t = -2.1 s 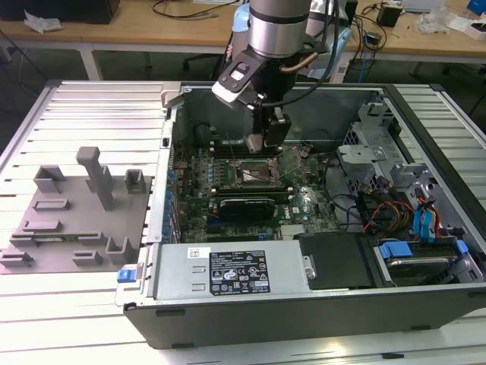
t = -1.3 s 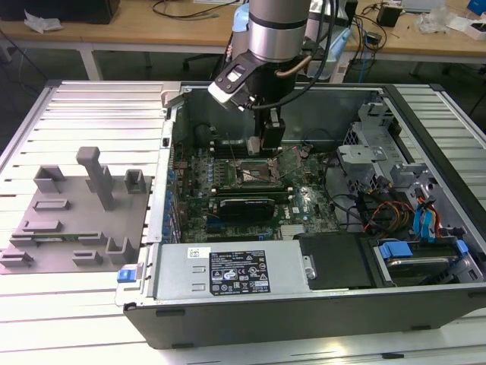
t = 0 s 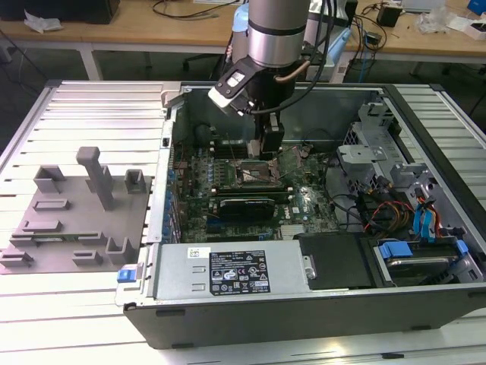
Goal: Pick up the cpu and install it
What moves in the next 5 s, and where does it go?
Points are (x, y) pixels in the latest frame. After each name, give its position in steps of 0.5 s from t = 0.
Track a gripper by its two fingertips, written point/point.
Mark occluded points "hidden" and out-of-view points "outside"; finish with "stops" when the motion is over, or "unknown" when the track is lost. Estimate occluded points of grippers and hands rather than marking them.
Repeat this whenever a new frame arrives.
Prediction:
square silver CPU chip: (259, 148) (259, 150) (258, 152) (258, 155) (257, 158) (257, 159) (257, 161) stops
gripper: (264, 159)/(260, 143) (264, 161)/(260, 144) (263, 164)/(260, 147) (263, 167)/(259, 150) (263, 169)/(259, 153) (262, 171)/(258, 155) (262, 174)/(258, 157) stops

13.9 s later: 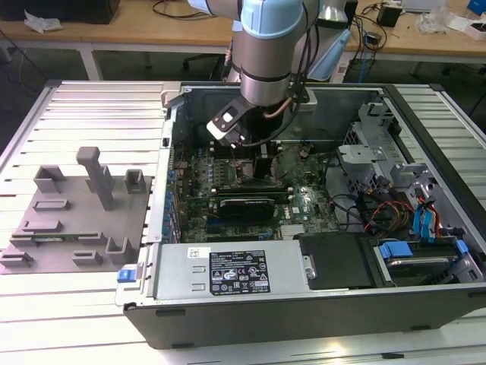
gripper: (257, 180)/(255, 161) (258, 178)/(255, 160) (257, 177)/(255, 162) (257, 173)/(256, 166) stops

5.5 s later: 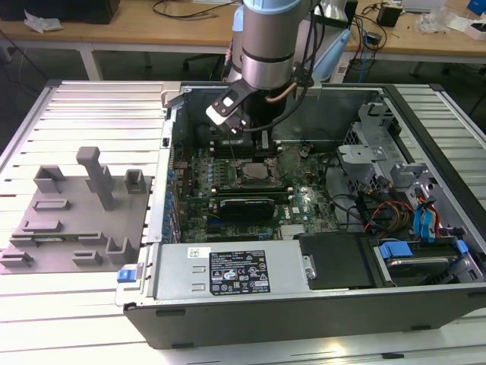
gripper: (257, 163)/(257, 163) (258, 156)/(258, 156) (258, 154)/(258, 154) (258, 154)/(258, 154) (258, 154)/(258, 153) (259, 152)/(259, 152) (259, 150)/(259, 150) (259, 150)/(259, 149) (259, 148)/(259, 148) (260, 148)/(260, 148) (266, 148)/(266, 148)

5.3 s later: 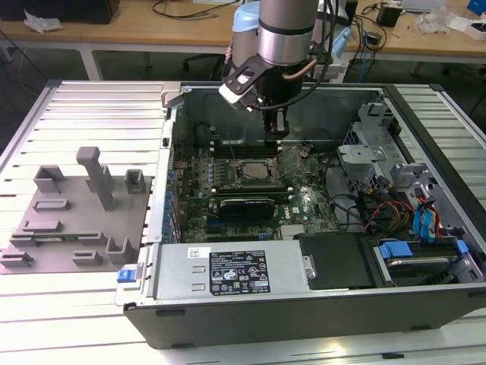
gripper: (269, 148)/(269, 148) (274, 148)/(274, 148) (279, 149)/(279, 148) (285, 149)/(285, 149) (290, 149)/(290, 149) (296, 149)/(296, 149) (303, 150)/(303, 149) (307, 151)/(307, 151) (309, 155)/(309, 155) stops

